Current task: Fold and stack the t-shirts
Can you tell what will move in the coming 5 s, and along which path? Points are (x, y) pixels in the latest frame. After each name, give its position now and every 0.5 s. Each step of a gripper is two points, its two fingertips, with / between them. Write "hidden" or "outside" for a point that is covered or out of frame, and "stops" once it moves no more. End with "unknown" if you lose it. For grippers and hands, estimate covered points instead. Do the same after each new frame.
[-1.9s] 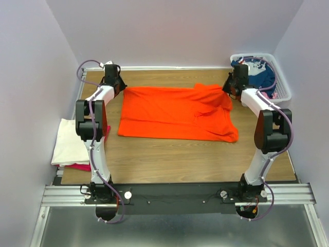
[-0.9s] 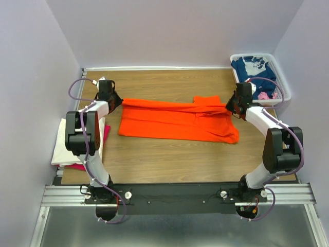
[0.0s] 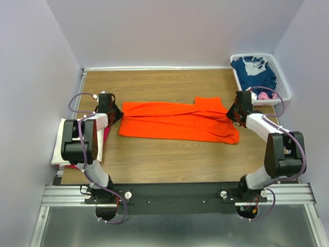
robot's left gripper: (122, 115)/(122, 115) (119, 105)/(125, 100) (153, 94)/(159, 92) (158, 99)/(164, 98) (154, 101)/(159, 99) (150, 106)/(154, 104) (144, 107)/(147, 106) (136, 109)/(139, 108) (125, 112)/(129, 110) (119, 115)/(123, 112) (122, 113)/(123, 113)
robot's right gripper: (228, 114)/(230, 116) (225, 107)/(235, 113) (217, 93)/(226, 98) (215, 99)/(219, 101) (216, 96)/(216, 96) (217, 104)/(217, 104) (217, 122)/(217, 122) (217, 131)/(217, 131) (218, 128)/(218, 128) (217, 126)/(217, 126) (218, 124)/(218, 124)

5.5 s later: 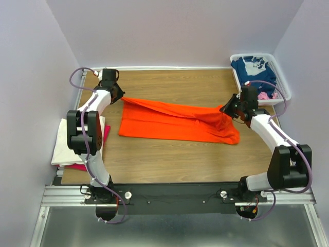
robot's left gripper: (120, 96)/(120, 96) (121, 92)/(121, 92) (123, 110)/(123, 110) (122, 107)/(122, 107) (120, 110)/(121, 109) (121, 106)/(125, 102) (136, 108)/(141, 106) (138, 108)/(142, 106) (139, 108)/(144, 107) (141, 109)/(146, 108) (142, 109)/(146, 108)
robot's right gripper: (221, 109)/(221, 109) (225, 100)/(225, 100) (225, 118)/(225, 118) (224, 127)/(224, 127) (223, 132)/(224, 133) (217, 118)/(222, 120) (202, 117)/(210, 119) (204, 119)/(204, 119) (196, 129)/(196, 129) (195, 129)/(202, 130) (210, 126)/(218, 129)

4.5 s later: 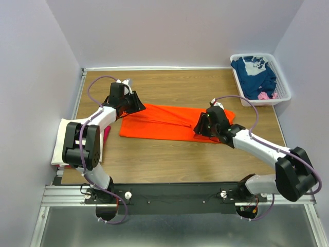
robot's left gripper: (141, 109)/(146, 108) (142, 109)/(146, 108) (143, 110)/(147, 108) (143, 111)/(148, 109) (141, 121)/(144, 120) (139, 125)/(142, 123) (136, 127)/(139, 126) (136, 128)/(138, 127) (135, 128)/(137, 127) (135, 128)/(137, 127) (135, 124)/(139, 122)
robot's right gripper: (195, 129)/(202, 130) (210, 126)/(218, 129) (206, 133)/(213, 135) (209, 128)/(215, 130) (221, 122)/(227, 125) (222, 125)/(224, 126) (226, 120)/(226, 120) (231, 113)/(231, 113) (233, 112)/(233, 112) (231, 112)/(235, 114) (220, 110)/(228, 113)

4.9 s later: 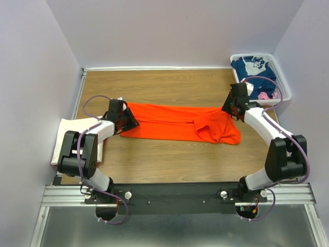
robot's left gripper: (135, 126)/(139, 124) (137, 118)/(141, 116) (138, 118)/(141, 116) stops
robot's right gripper: (225, 108)/(233, 112) (199, 124)/(207, 125) (194, 131)/(201, 132) (196, 131)/(197, 131) (195, 130)/(195, 130) (199, 128)/(202, 128) (214, 136)/(216, 136) (216, 136)/(220, 136) (216, 136)/(220, 137) (220, 139)/(220, 139) (221, 144)/(221, 144)

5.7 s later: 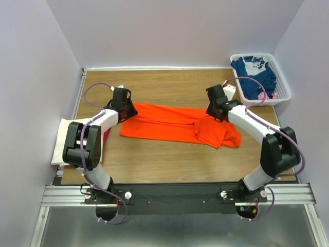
robot's left gripper: (135, 114)/(137, 112) (140, 124)/(141, 123) (147, 130)/(147, 130) (168, 153)/(168, 153) (182, 151)/(183, 151) (173, 138)/(177, 139) (168, 146)/(171, 147) (179, 149)/(182, 150) (183, 140)/(187, 141) (175, 98)/(179, 98) (176, 103)/(180, 102)
robot's right gripper: (211, 111)/(219, 114) (212, 118)/(219, 121) (203, 99)/(210, 101) (187, 89)/(194, 90) (175, 93)/(187, 91) (186, 86)/(197, 87) (192, 102)/(197, 102) (187, 94)/(193, 95) (187, 92)/(195, 93) (193, 93)/(198, 93) (193, 99)/(198, 100)

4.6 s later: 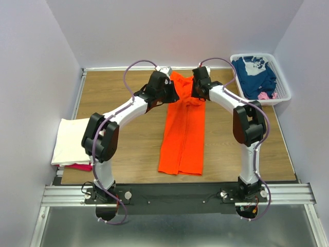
orange t-shirt: (184, 124) (184, 124) (184, 124) (185, 126) (185, 127) (183, 126) (179, 124) (172, 119) (168, 113) stops
robot's left gripper: (176, 98)/(179, 98) (176, 103)/(180, 102) (176, 104)/(180, 104) (175, 104)/(177, 104) (172, 103)/(177, 102) (174, 102)/(174, 102) (161, 101)/(161, 101) (152, 95)/(152, 95) (150, 87)/(158, 84) (137, 103)/(144, 99) (141, 134)/(147, 131)
robot's right gripper: (193, 94)/(198, 95) (193, 100)/(198, 101) (195, 104)/(197, 105) (199, 107)/(199, 107) (199, 109)/(199, 109) (199, 110)/(200, 110) (196, 107)/(200, 108) (192, 101)/(195, 101) (190, 109)/(194, 109) (182, 140)/(187, 140) (180, 153)/(185, 153)

